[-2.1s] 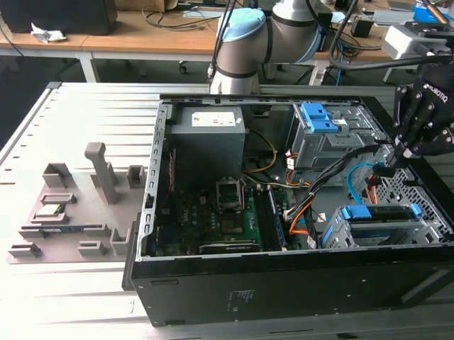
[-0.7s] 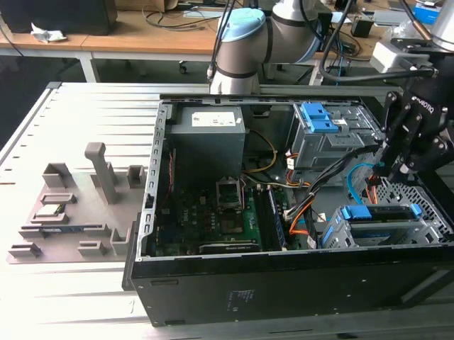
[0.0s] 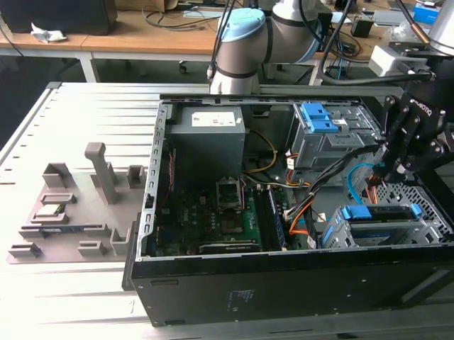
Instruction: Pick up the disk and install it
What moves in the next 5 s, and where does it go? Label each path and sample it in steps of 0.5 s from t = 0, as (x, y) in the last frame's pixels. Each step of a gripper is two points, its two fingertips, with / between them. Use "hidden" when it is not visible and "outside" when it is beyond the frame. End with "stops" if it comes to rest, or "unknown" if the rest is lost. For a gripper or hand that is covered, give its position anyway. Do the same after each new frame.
power cable with orange wires: (372, 189) (372, 189) (373, 189) (376, 192) (380, 194) (383, 197) stops
black robot gripper: (374, 175)/(394, 182) (377, 176)/(389, 181) (381, 180)/(388, 184) (384, 188)/(391, 191) (388, 195)/(394, 199) (391, 203)/(397, 206) stops

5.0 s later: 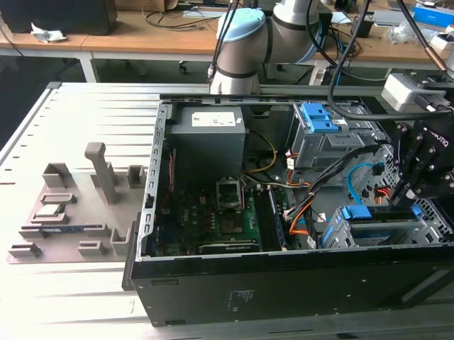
black robot gripper: (391, 203)/(397, 206) (390, 204)/(397, 208) (390, 205)/(396, 209) (389, 207)/(395, 210) (388, 208)/(395, 212) (389, 206)/(396, 209) (394, 198)/(402, 202) (403, 179)/(412, 183) (409, 168)/(418, 172) stops

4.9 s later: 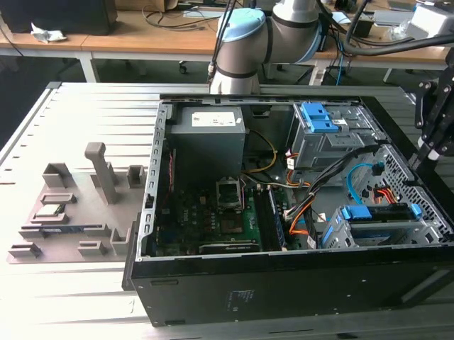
blue SATA data cable: (362, 177) (362, 177) (362, 177) (362, 177) (362, 177) (362, 177) (363, 178) (364, 180) (365, 183) (366, 186) (368, 190)
black robot gripper: (410, 166)/(419, 171) (404, 167)/(422, 174) (394, 164)/(412, 172) (381, 167)/(398, 175) (370, 171)/(386, 180) (367, 172)/(383, 181) (367, 174)/(381, 182) (371, 178)/(379, 183) (373, 185)/(380, 189) (374, 193)/(381, 198) (376, 202)/(383, 206)

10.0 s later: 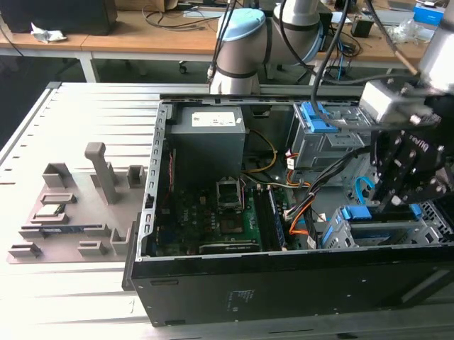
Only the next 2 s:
black robot gripper: (369, 206)/(385, 214) (380, 199)/(391, 204) (387, 194)/(395, 198) (390, 194)/(398, 198) (394, 193)/(402, 198)

